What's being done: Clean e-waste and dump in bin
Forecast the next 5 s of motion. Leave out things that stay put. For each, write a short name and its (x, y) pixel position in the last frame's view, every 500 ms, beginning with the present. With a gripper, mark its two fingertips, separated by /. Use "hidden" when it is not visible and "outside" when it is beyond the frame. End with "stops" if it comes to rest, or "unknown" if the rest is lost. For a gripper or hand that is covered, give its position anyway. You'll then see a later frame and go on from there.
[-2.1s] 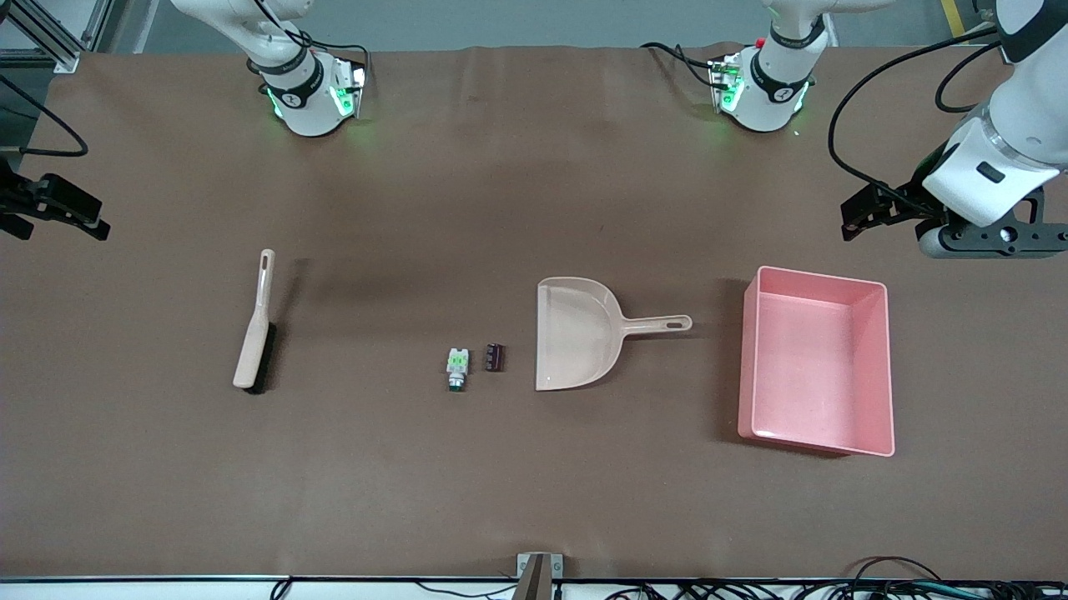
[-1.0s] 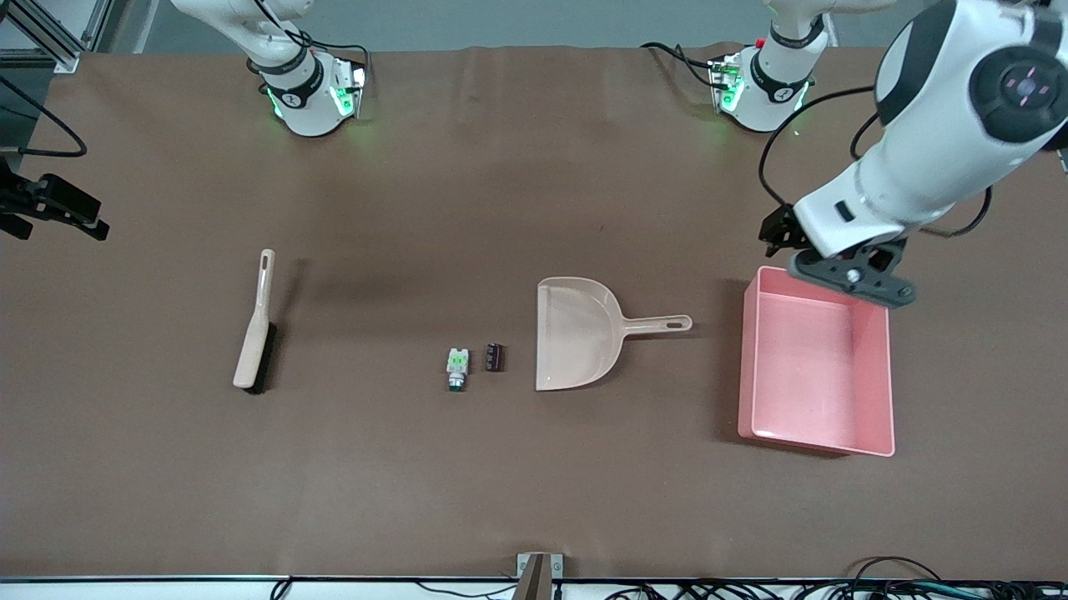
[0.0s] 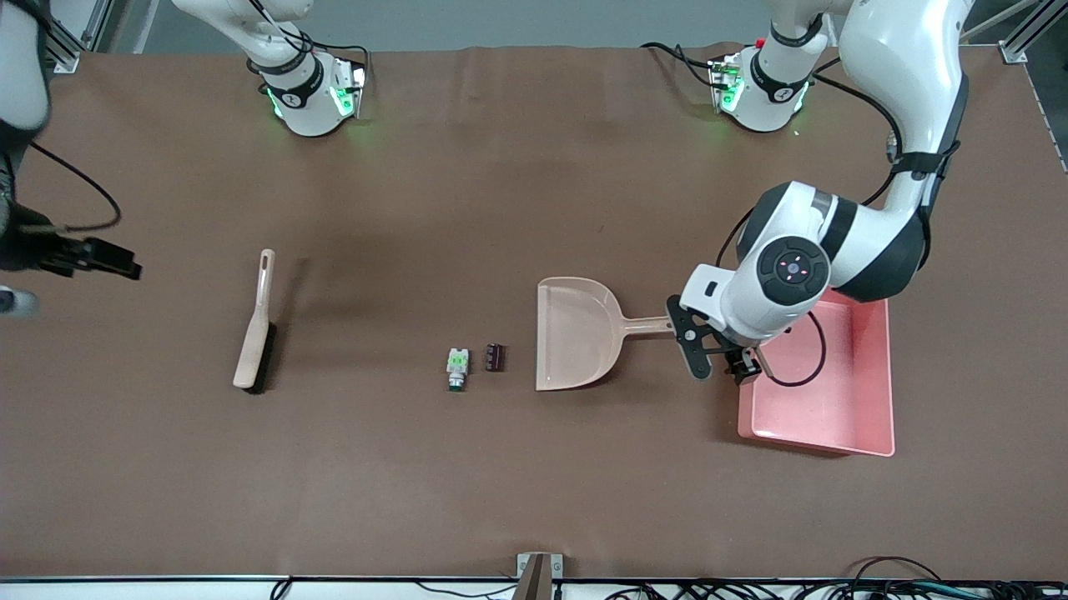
beige hand brush: (257, 327) (257, 327) (257, 327) (257, 327) (257, 327) (257, 327) (259, 327) (266, 325) (299, 325) (339, 325) (379, 325)
robot's left gripper: (709, 321)/(729, 370) (684, 329)/(699, 377) (658, 334)/(666, 380) (648, 331)/(654, 376) (624, 318)/(631, 362) (624, 316)/(630, 358) (625, 315)/(632, 358) (623, 294)/(627, 337) (639, 295)/(643, 337) (641, 301)/(644, 342) (638, 319)/(639, 338)
robot's right gripper: (75, 271)/(136, 273) (162, 309)/(212, 310) (218, 323)/(262, 324) (238, 315)/(281, 316) (243, 317)/(280, 317) (249, 318)/(274, 319) (253, 319)/(270, 320) (259, 317)/(277, 317) (291, 319)/(309, 317) (341, 316)/(358, 314) (381, 314)/(398, 313)

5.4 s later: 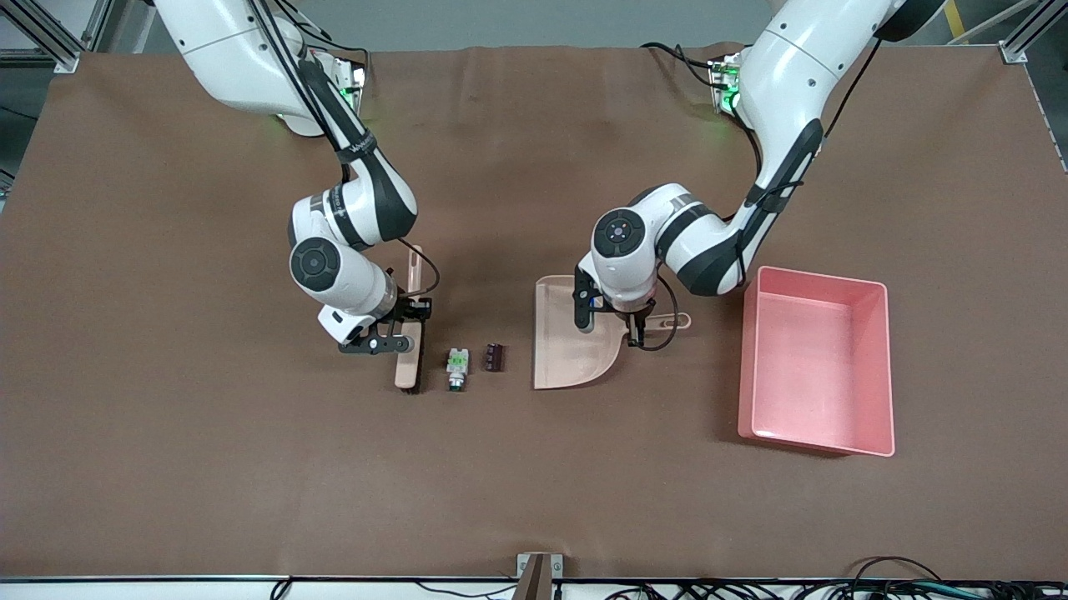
beige hand brush: (411, 325) (428, 323) (446, 321) (467, 318) (495, 312) (523, 306) (512, 313) (467, 332) (379, 356) (295, 357) (270, 336)
beige dustpan: (587, 330) (586, 331) (584, 331) (582, 332) (582, 332) (582, 332) (584, 337) (588, 348) (620, 348) (690, 337) (785, 326)
green and white electronic switch: (457, 368) (463, 368) (469, 368) (481, 367) (506, 364) (532, 360) (547, 366) (552, 380) (584, 384) (655, 373) (744, 360)
dark cylindrical capacitor: (494, 357) (494, 357) (494, 357) (503, 358) (530, 362) (557, 366) (571, 375) (575, 388) (603, 388) (672, 377) (765, 370)
robot's left gripper: (636, 322)/(637, 336) (633, 325)/(634, 340) (632, 327)/(633, 342) (628, 321)/(629, 336) (628, 321)/(629, 335) (628, 321)/(629, 335) (628, 321)/(629, 335) (637, 335)/(639, 350) (671, 332)/(675, 349) (752, 325)/(755, 342) (849, 320)/(851, 338)
robot's right gripper: (405, 318)/(422, 317) (427, 318)/(444, 317) (440, 315)/(457, 315) (457, 313)/(474, 313) (494, 300)/(511, 299) (523, 294)/(539, 294) (535, 296)/(552, 297) (487, 314)/(505, 316) (373, 351)/(392, 353) (287, 350)/(305, 352) (260, 327)/(277, 328)

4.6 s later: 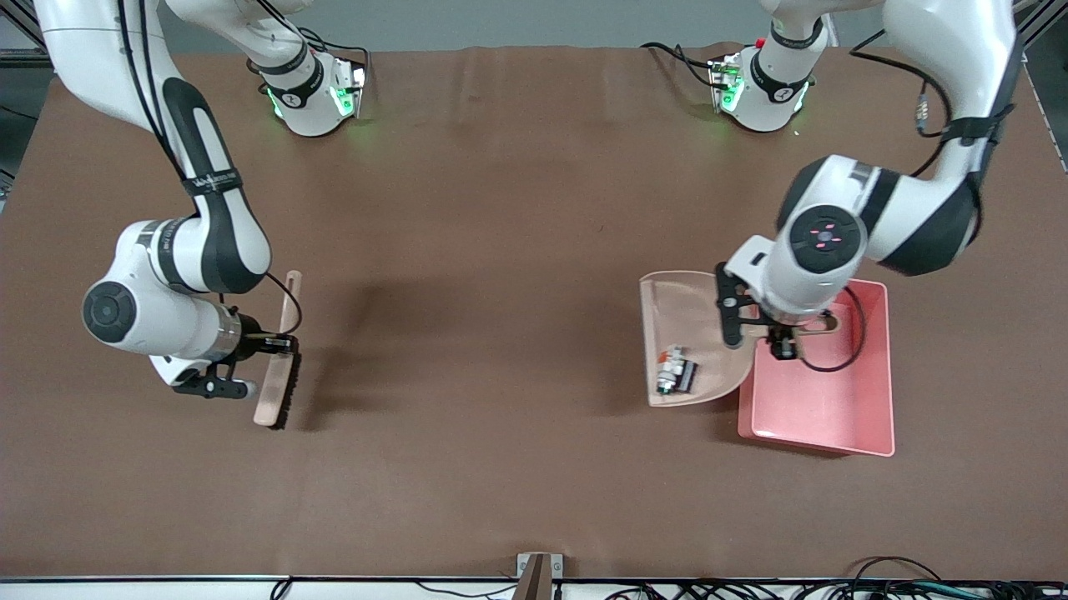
beige hand brush: (280, 355) (268, 332) (256, 323) stops
beige dustpan: (706, 335) (805, 324) (883, 323) (878, 322) (847, 327) (732, 335) (607, 331) (599, 335) (607, 342) stops
green and white electronic switch: (671, 370) (762, 357) (831, 358) (808, 357) (779, 353) hidden (779, 353) stops
dark cylindrical capacitor: (688, 375) (785, 369) (851, 366) (819, 367) (759, 373) hidden (758, 373) stops
robot's left gripper: (770, 324)/(773, 342) (869, 318)/(872, 336) (958, 316)/(961, 334) (937, 315)/(937, 334) (923, 313)/(927, 331) (778, 315)/(783, 332) (648, 317)/(650, 333) (644, 326)/(645, 341) (656, 335)/(655, 354) (671, 329)/(693, 375) (786, 271)/(853, 302)
robot's right gripper: (277, 347)/(294, 348) (262, 323)/(278, 324) (250, 314)/(266, 315) (250, 315)/(268, 315) (231, 323)/(267, 323) (158, 325)/(212, 321) (53, 258)/(121, 257) (19, 225)/(90, 233) (4, 223)/(75, 233) stops

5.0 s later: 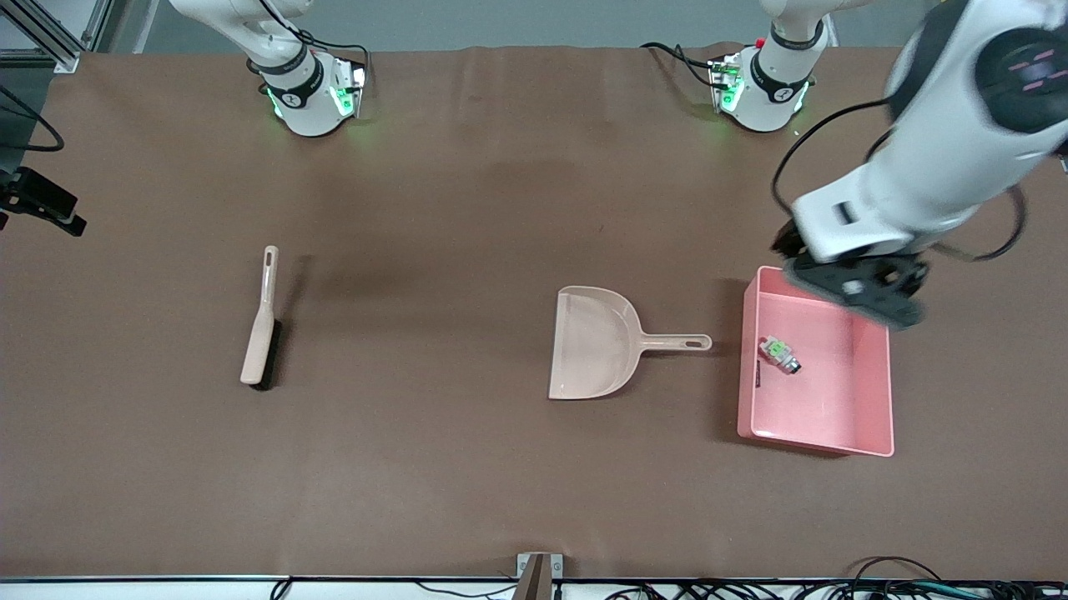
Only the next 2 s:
robot's left gripper: (786, 271)/(853, 302) (900, 257)/(974, 268) (888, 247)/(962, 254) (897, 239)/(968, 245) (880, 242)/(951, 247)

